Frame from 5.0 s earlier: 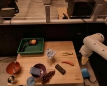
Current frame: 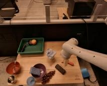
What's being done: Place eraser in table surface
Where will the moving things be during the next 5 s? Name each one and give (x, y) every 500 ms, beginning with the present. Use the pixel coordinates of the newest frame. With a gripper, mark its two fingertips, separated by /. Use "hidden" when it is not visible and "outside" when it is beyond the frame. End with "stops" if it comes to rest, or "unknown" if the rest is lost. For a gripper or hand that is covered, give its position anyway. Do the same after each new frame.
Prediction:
robot's right gripper: (65, 64)/(59, 54) (65, 67)/(59, 56) (64, 69)/(59, 58) (64, 71)/(59, 60) (64, 71)/(60, 61) (65, 72)/(60, 61) (64, 72)/(60, 62) (63, 75)/(60, 63) (60, 73)/(59, 67) (60, 70)/(60, 69) (61, 68)/(61, 67)

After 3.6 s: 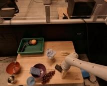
black eraser: (60, 69) (60, 70) (61, 70) (63, 68) (63, 68) (64, 67) (64, 67) (64, 68) (64, 69) (64, 69) (64, 70)
robot's right gripper: (62, 75)/(59, 64) (60, 73)/(59, 67) (60, 70)/(60, 69) (61, 67)/(61, 67) (63, 66)/(62, 65) (64, 66)/(64, 65) (64, 66)/(63, 65) (63, 67)/(63, 66) (64, 71)/(61, 65) (65, 73)/(60, 63) (65, 73)/(60, 63)

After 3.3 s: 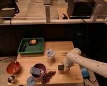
black eraser: (64, 68) (64, 68) (64, 69) (64, 70) stops
robot's right gripper: (63, 67)/(63, 66) (63, 69)/(62, 66) (64, 73)/(61, 64) (65, 73)/(61, 63) stops

